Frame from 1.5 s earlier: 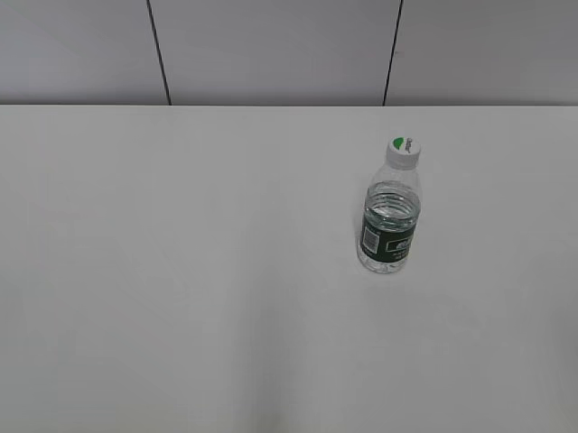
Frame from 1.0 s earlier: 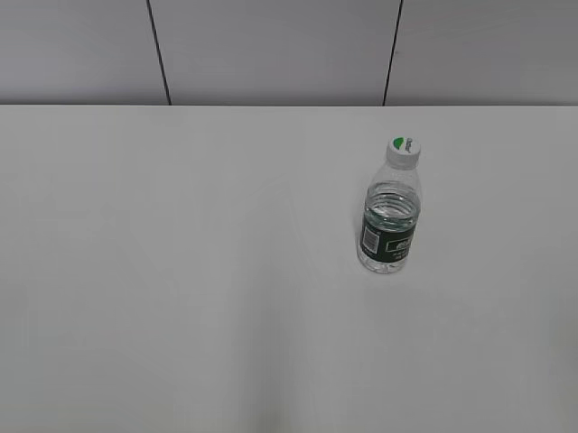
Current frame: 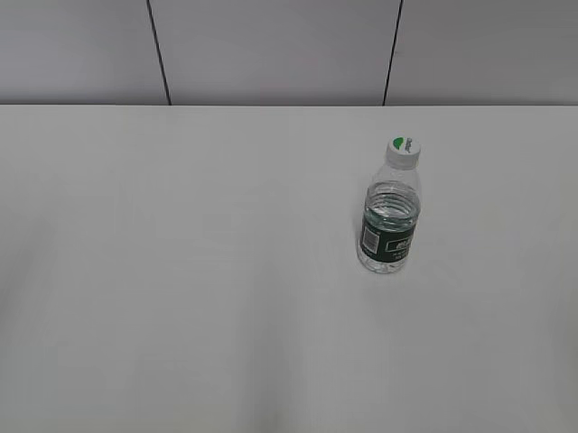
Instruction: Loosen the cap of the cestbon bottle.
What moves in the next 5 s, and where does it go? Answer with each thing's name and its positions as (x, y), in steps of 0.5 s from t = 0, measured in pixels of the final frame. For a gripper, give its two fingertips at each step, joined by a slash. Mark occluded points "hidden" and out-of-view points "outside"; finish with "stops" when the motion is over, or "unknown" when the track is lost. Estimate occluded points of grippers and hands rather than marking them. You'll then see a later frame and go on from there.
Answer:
robot's left gripper: outside outside (76, 68)/(116, 82) (197, 177)/(218, 198) (256, 177)/(267, 201) (273, 172)/(284, 197) (305, 162)/(320, 191) (338, 194)/(354, 225) (378, 211)/(395, 245) (399, 204)/(419, 237) (403, 204)/(422, 234)

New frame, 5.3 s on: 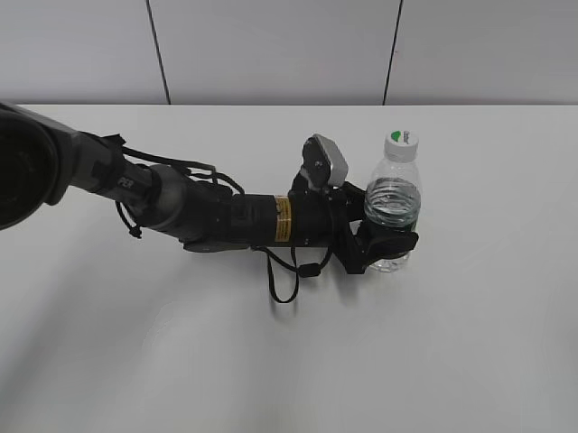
white and green bottle cap: (401, 145) (404, 151) (406, 154) stops
robot's left gripper: (403, 205)/(421, 233) (406, 211)/(422, 241) stops
robot's right gripper: outside outside outside (553, 110)/outside (449, 94)/(499, 108) (402, 102)/(449, 110) (391, 108)/(437, 116) (387, 141)/(428, 147) (384, 150)/(425, 154) (383, 155)/(422, 159) (390, 158)/(417, 160)

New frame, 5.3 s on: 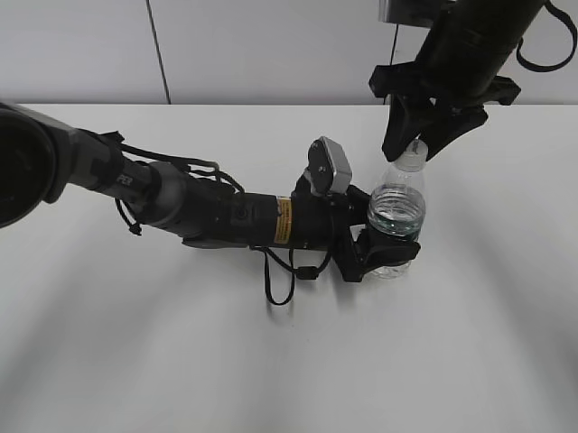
robot's right gripper: (391, 159)/(416, 159) (394, 160)/(409, 152) (395, 162)/(406, 151) (374, 145)/(416, 142) (382, 134)/(432, 141) (383, 145)/(425, 150) (384, 146)/(424, 150) (385, 146)/(424, 149) (388, 149)/(428, 150) (389, 158)/(420, 160) (392, 160)/(416, 158)

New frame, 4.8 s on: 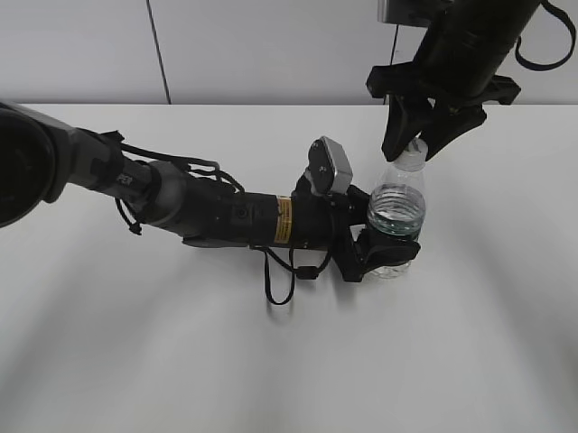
robot's right gripper: (391, 159)/(417, 159) (394, 162)/(408, 152) (388, 165)/(399, 149) (374, 136)/(425, 141) (379, 139)/(428, 145) (378, 144)/(418, 150) (385, 146)/(423, 149) (387, 150)/(424, 152) (392, 154)/(418, 156) (395, 158)/(413, 152) (392, 161)/(404, 148)

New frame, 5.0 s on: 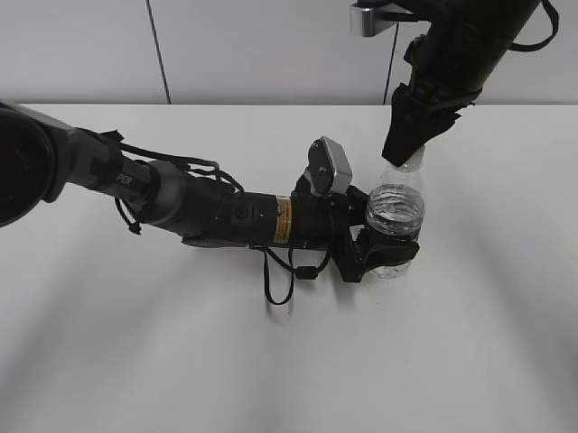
robot's right gripper: (392, 161)/(404, 148) (374, 148)/(425, 150) (387, 146)/(420, 149) (397, 148)/(416, 147) (391, 149)/(423, 148) (384, 149)/(422, 149) (381, 159)/(417, 160) (394, 159)/(420, 158) (398, 163)/(409, 151) (390, 166)/(406, 148) (385, 160)/(427, 155)

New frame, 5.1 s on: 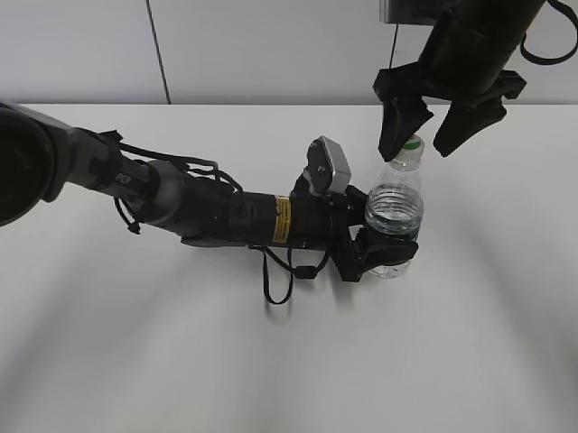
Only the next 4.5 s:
white and green bottle cap: (407, 151) (408, 151) (408, 151) (408, 151) (408, 151) (407, 151) (406, 147) (407, 140) (413, 120) (472, 95)
robot's right gripper: (388, 158)/(433, 157) (382, 156)/(419, 158) (390, 157)/(413, 156) (393, 161)/(407, 152) (391, 161)/(405, 151) (393, 162)/(402, 150) (395, 163)/(400, 149) (396, 155)/(401, 141) (390, 137)/(399, 124) (452, 105)/(472, 99)

